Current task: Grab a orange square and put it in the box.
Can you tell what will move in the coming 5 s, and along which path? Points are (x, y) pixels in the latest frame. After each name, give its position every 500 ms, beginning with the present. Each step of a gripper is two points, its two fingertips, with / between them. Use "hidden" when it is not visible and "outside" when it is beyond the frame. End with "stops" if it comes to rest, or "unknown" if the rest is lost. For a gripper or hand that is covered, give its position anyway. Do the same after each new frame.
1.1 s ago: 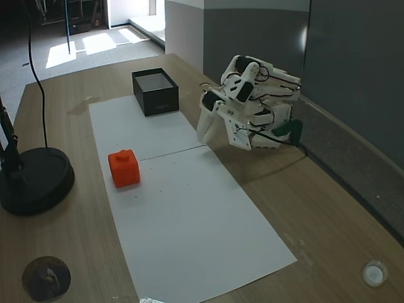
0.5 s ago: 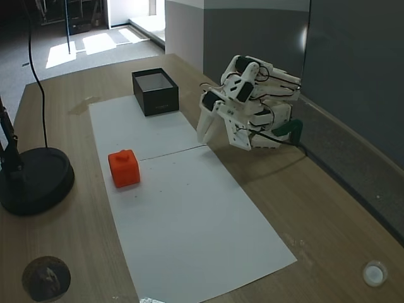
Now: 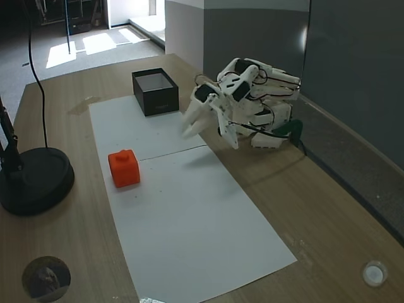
orange cube: (124, 169) (124, 169) (124, 169) (124, 169) (124, 169) (126, 168) (125, 147) (121, 112) (136, 72) (156, 61) (164, 80)
white robot gripper: (181, 133)/(184, 138) (164, 104)/(180, 129) (139, 117)/(169, 137) (113, 141)/(156, 150) (101, 155)/(146, 159) (108, 162)/(144, 161) (111, 142)/(139, 141) (108, 105)/(133, 107) (125, 66)/(147, 69) (145, 55)/(165, 59) (153, 71)/(172, 73)

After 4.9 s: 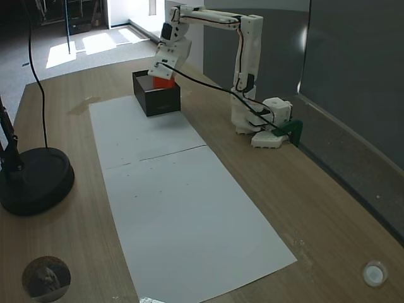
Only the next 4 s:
orange cube: (164, 77) (163, 92) (164, 95) stops
white robot gripper: (153, 71)/(172, 73) (149, 71)/(171, 74) (158, 108)/(168, 108) (174, 65)/(178, 67) (185, 59)/(188, 63) (184, 60)/(187, 63) (174, 99)/(177, 102) (187, 133)/(191, 136) (197, 139)/(201, 141)

